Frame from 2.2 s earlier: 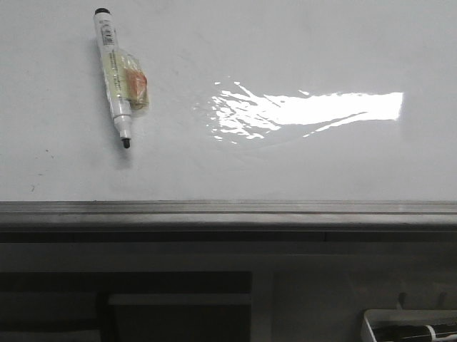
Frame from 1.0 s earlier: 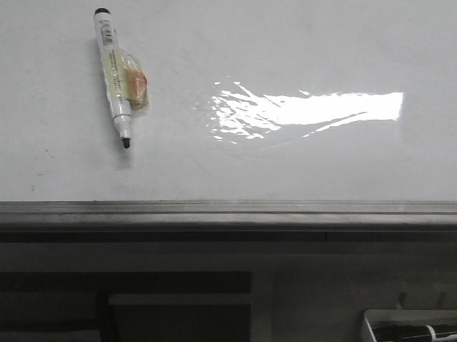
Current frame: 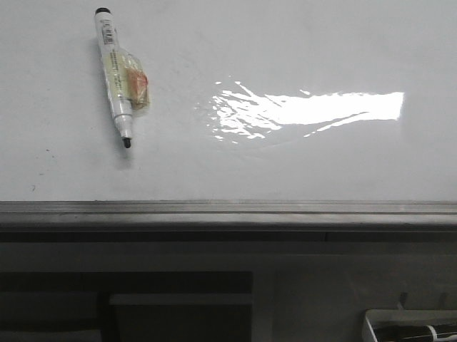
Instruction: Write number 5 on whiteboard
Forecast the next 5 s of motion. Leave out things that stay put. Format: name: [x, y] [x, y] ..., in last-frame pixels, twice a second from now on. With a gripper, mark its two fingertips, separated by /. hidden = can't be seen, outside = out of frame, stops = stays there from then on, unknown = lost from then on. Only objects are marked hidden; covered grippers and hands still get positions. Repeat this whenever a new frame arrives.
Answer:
white marker with taped red magnet: [114, 77] [114, 77] [114, 77] [117, 76] [131, 74] [145, 71] [161, 68] [185, 68] [199, 78] [200, 97] [215, 90]
left gripper: outside outside outside [97, 99]/[45, 126] [121, 110]/[81, 125] [144, 120]/[117, 123] [163, 132]/[148, 122] [165, 149]/[156, 119] [163, 163]/[158, 121] [158, 165]/[157, 119] [167, 143]/[171, 82]
right gripper: outside outside outside outside outside outside outside outside [192, 68]/[232, 67] [174, 122]/[199, 113] [189, 102]/[215, 97]

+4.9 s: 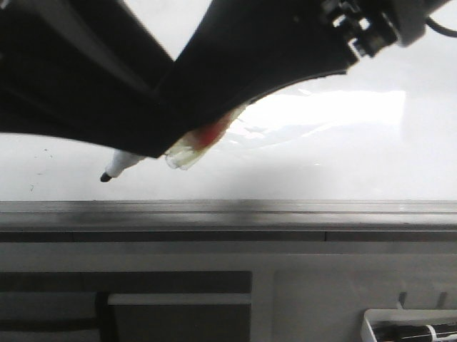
white marker with taped red magnet: [198, 102] [284, 44] [257, 11] [253, 18] [254, 35] [264, 51] [277, 66] [278, 64] [264, 35] [250, 7] [257, 27]
right gripper: [170, 114]/[196, 108] [267, 56]/[287, 53] [236, 18]/[255, 15] [230, 26]/[248, 21] [231, 46]/[248, 38] [241, 62]/[258, 54] [253, 77]/[271, 69] [255, 73]/[273, 67] [242, 43]/[260, 38] [228, 13]/[247, 9] [236, 35]/[254, 30]

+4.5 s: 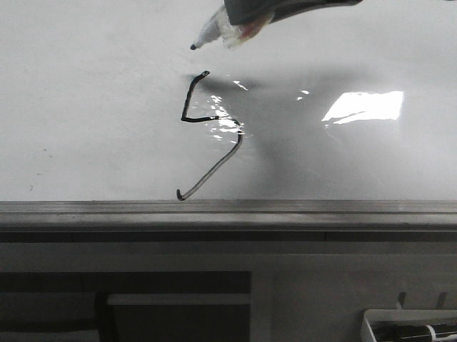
white marker with taped red magnet: [250, 7] [257, 27] [268, 42] [290, 36] [312, 30] hidden hidden hidden hidden hidden [99, 11]
left gripper: outside outside outside outside outside outside outside [129, 0]/[118, 0] [124, 0]/[114, 0] [126, 0]/[116, 0] [129, 46]/[107, 37]
right gripper: [228, 13]/[247, 9] [236, 35]/[254, 30] [246, 51]/[264, 45] [267, 45]/[286, 40] [289, 38]/[307, 34] outside outside outside outside outside outside

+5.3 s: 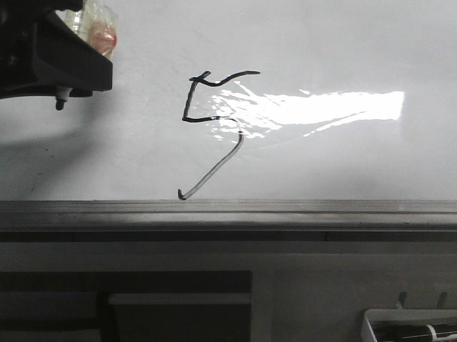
white marker with taped red magnet: [79, 26] [100, 56] [108, 68] [109, 118] stops
left gripper: [111, 76]/[91, 83] [131, 50]/[128, 103] [138, 46]/[136, 101] [144, 40]/[153, 95] outside outside outside outside outside outside outside

